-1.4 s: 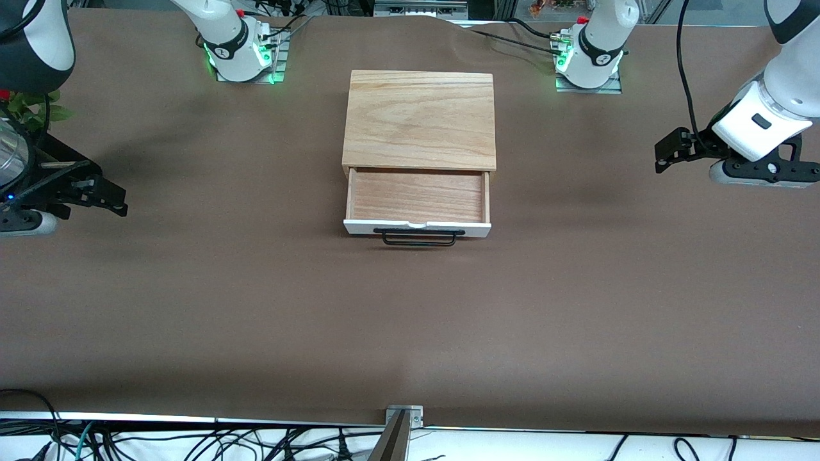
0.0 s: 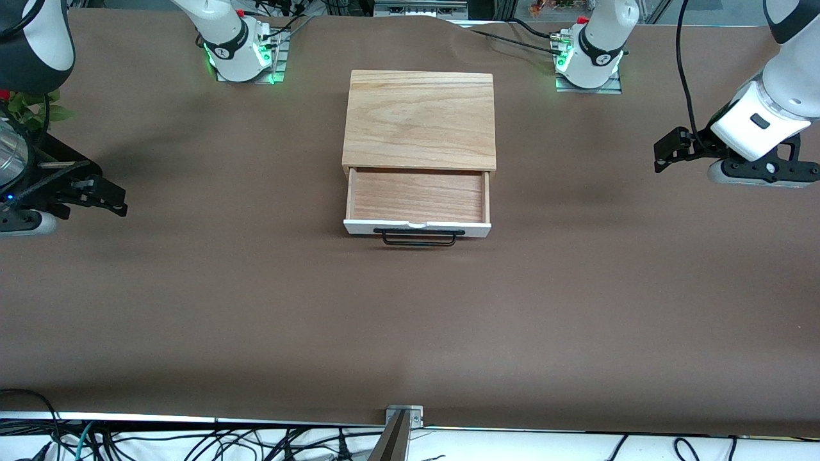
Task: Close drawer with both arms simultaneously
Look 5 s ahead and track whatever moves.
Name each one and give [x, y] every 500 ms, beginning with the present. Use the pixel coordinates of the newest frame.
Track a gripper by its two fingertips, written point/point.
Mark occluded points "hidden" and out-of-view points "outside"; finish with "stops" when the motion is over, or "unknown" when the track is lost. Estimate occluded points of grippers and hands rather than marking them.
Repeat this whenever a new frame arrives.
robot's left gripper: [657, 168]/[707, 172] [656, 168]/[707, 172] [656, 168]/[707, 172] [656, 168]/[707, 172] [656, 168]/[707, 172] [656, 168]/[707, 172] [655, 168]/[706, 172] [581, 178]/[623, 188] [496, 232]/[533, 244] [453, 246]/[487, 257] [441, 238]/[473, 248]
robot's right gripper: [71, 215]/[123, 212] [70, 215]/[123, 212] [70, 215]/[123, 212] [73, 215]/[125, 213] [139, 239]/[185, 232] [231, 273]/[272, 260] [291, 281]/[330, 267] [328, 273]/[365, 266] [341, 262]/[376, 256] [351, 243]/[385, 237] [351, 238]/[385, 232]

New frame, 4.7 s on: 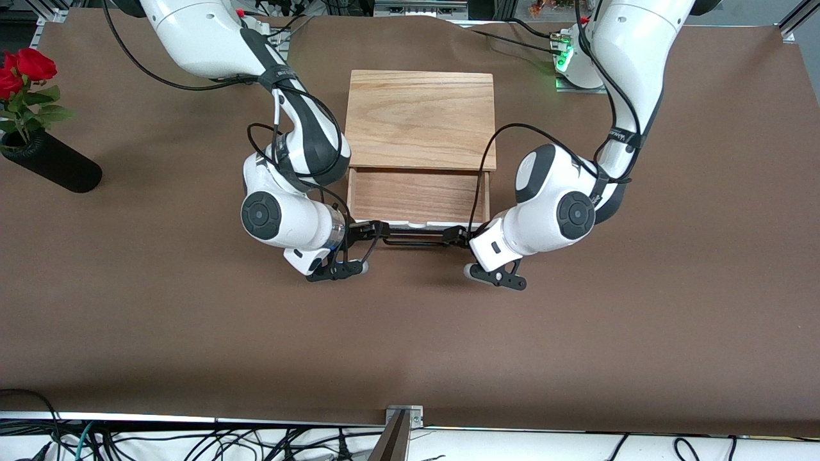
white-fronted wooden drawer: [418, 205] [418, 203] [419, 195] [419, 185] [419, 181] stops
robot's left gripper: [445, 243]/[478, 254] [442, 235]/[474, 244] [444, 220]/[475, 229] [447, 202]/[478, 211] [455, 188]/[486, 196] [458, 178]/[488, 187] [459, 174]/[490, 183] [459, 175]/[490, 184] [470, 186]/[503, 197] [552, 218]/[591, 231] [647, 208]/[700, 218]
robot's right gripper: [351, 241]/[385, 235] [352, 238]/[385, 231] [353, 231]/[387, 224] [357, 208]/[390, 200] [357, 195]/[390, 186] [361, 188]/[394, 179] [364, 184]/[396, 174] [364, 185]/[397, 175] [352, 213]/[386, 200] [283, 254]/[320, 242] [204, 275]/[245, 257]

